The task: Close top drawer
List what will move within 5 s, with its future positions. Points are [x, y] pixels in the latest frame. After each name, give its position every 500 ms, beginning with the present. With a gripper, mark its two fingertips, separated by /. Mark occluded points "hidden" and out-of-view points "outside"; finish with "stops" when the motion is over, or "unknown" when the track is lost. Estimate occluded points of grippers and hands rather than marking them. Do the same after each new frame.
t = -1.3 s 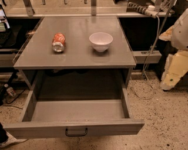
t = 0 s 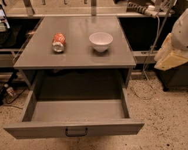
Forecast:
grey top drawer with black handle: [78, 105] [78, 105] [78, 105] [78, 105] [78, 105] [78, 105] [78, 105] [78, 105] [78, 105] [78, 103] [78, 101]
robot gripper with yellow fingers: [155, 59]/[156, 67] [157, 67]/[159, 71] [164, 86]/[166, 91] [155, 105]/[156, 110] [145, 123]/[147, 129] [139, 137]/[141, 143] [140, 143]/[142, 149] [133, 146]/[135, 149] [125, 142]/[127, 147] [121, 135]/[123, 140] [117, 129]/[119, 133]

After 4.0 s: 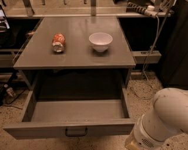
grey top drawer with black handle: [78, 105] [78, 103] [78, 101] [78, 98] [78, 93] [78, 90] [78, 87] [79, 84] [79, 81] [79, 79] [79, 79]
robot gripper with yellow fingers: [125, 142]/[127, 147] [121, 135]/[123, 140] [117, 129]/[119, 133] [113, 122]/[115, 126] [108, 116]/[110, 120] [106, 110]/[108, 114] [103, 104]/[105, 108] [105, 102]/[107, 105] [107, 98]/[109, 100] [107, 94]/[109, 97] [106, 90]/[108, 93]

